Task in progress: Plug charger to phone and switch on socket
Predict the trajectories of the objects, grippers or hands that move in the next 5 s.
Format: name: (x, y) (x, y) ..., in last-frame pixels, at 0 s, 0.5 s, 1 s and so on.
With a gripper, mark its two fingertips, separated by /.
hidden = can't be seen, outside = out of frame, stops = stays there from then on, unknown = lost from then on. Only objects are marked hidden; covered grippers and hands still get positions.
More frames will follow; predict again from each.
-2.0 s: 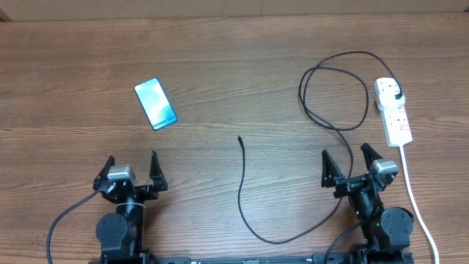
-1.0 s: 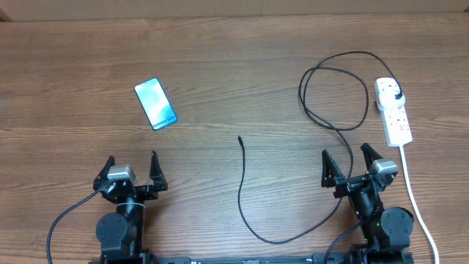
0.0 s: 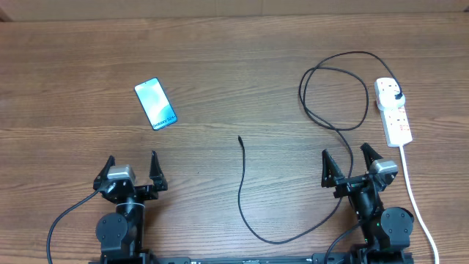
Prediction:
robot's left gripper: (114, 157)/(153, 153) (114, 157)/(153, 153) (114, 157)/(153, 153) (114, 157)/(153, 153) (115, 158)/(154, 154) (107, 137)/(148, 131) (117, 113)/(155, 107) (113, 114)/(151, 103) (120, 121)/(155, 107) (120, 113)/(154, 96) (141, 113)/(171, 95)

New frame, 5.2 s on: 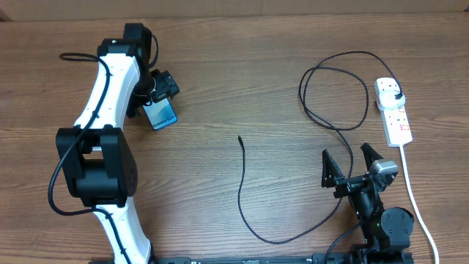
robot's left gripper: (140, 113)/(171, 96) (142, 107)/(171, 89) (142, 111)/(169, 94) (139, 112)/(165, 95) (141, 110)/(168, 93) (142, 112)/(168, 94) (142, 114)/(168, 97) (142, 117)/(167, 99) (140, 123)/(167, 106) (136, 118)/(161, 100) (134, 122)/(160, 104)

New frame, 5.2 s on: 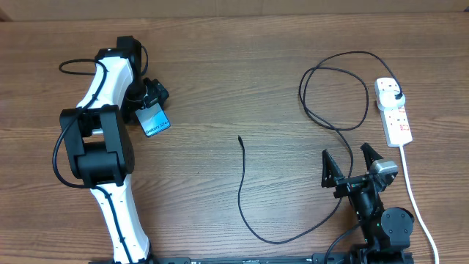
blue-screen smartphone: (148, 111) (148, 111) (148, 111) (147, 112) (147, 112) (147, 112) (147, 113) (147, 114) (147, 114) (147, 109) (177, 84)
robot's left gripper: (134, 121)/(160, 103) (133, 116)/(159, 98) (134, 120)/(158, 102) (132, 122)/(158, 104) (133, 119)/(158, 101) (133, 120)/(158, 101) (136, 118)/(156, 103) (136, 118)/(155, 104) (136, 118)/(155, 104) (135, 111)/(155, 97) (175, 90)/(188, 68)

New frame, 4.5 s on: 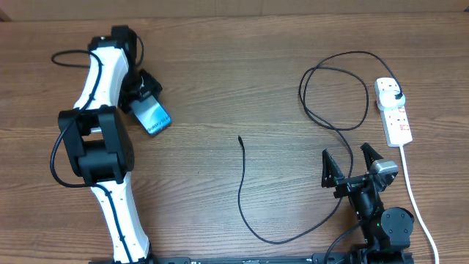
blue-screen smartphone: (147, 109) (177, 84) (194, 81) (198, 80) (198, 80) (198, 80) (198, 80) (198, 80) (197, 83) (219, 86) (250, 93)
robot's left gripper: (135, 111)/(155, 97) (175, 90)/(188, 68) (194, 88)/(200, 60) (195, 89)/(200, 61) (195, 89)/(200, 61) (195, 89)/(200, 61) (195, 89)/(200, 61) (195, 89)/(200, 61) (193, 92)/(199, 64) (214, 96)/(224, 70) (248, 101)/(260, 77)
robot's right gripper: (326, 151)/(362, 145) (326, 151)/(362, 145) (326, 151)/(362, 145) (326, 151)/(362, 145) (326, 151)/(362, 145) (326, 151)/(362, 145) (326, 152)/(361, 145) (321, 125)/(354, 125) (283, 96)/(290, 97) (254, 95)/(273, 106) (254, 97)/(275, 107)

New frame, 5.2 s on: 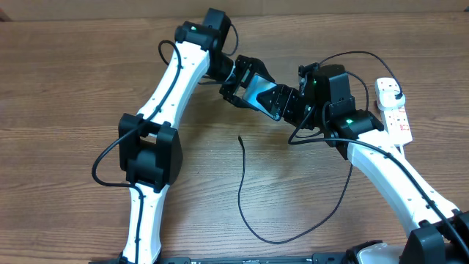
blue-screen smartphone: (262, 96) (263, 97) (268, 100) (272, 96) (270, 79) (274, 66) (277, 66) (255, 59) (206, 44) (181, 42) (177, 42)
robot's left gripper: (259, 105)/(272, 81) (260, 106)/(273, 82) (263, 110)/(279, 84) (232, 92)/(250, 62) (259, 72)/(276, 42) (273, 70)/(286, 42) (278, 59)/(280, 54) (279, 51)/(279, 51) (206, 27)/(206, 27) (181, 22)/(181, 22) (181, 22)/(181, 22)
robot's right gripper: (260, 98)/(277, 107) (271, 98)/(279, 102) (277, 98)/(278, 98) (288, 94)/(288, 94) (278, 73)/(278, 73) (282, 68)/(282, 68) (281, 67)/(281, 68) (281, 53)/(274, 83) (274, 59)/(281, 85) (242, 124)/(272, 133) (235, 142)/(266, 142)

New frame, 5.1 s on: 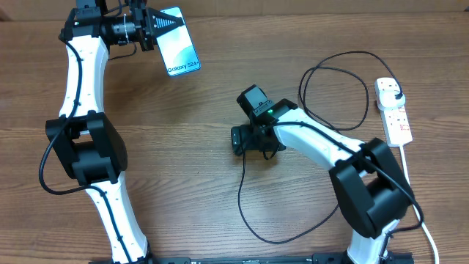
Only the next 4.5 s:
blue-screen smartphone: (177, 42) (177, 42) (177, 42) (175, 27) (172, 5) (181, 5) (178, 3) (176, 1) (179, 0) (180, 0)
black charger cable: (336, 131) (336, 131) (335, 131) (319, 124) (313, 121) (312, 119) stops
robot's left gripper: (181, 22)/(181, 22) (181, 22)/(181, 22) (181, 22)/(181, 22) (179, 8)/(179, 8) outside outside outside outside outside outside
robot's right gripper: (236, 147)/(267, 145) (240, 149)/(247, 148) (235, 145)/(235, 145) (205, 81)/(205, 81) (198, 59)/(198, 59) (198, 51)/(198, 51) (198, 47)/(198, 47) (198, 42)/(198, 42) stops

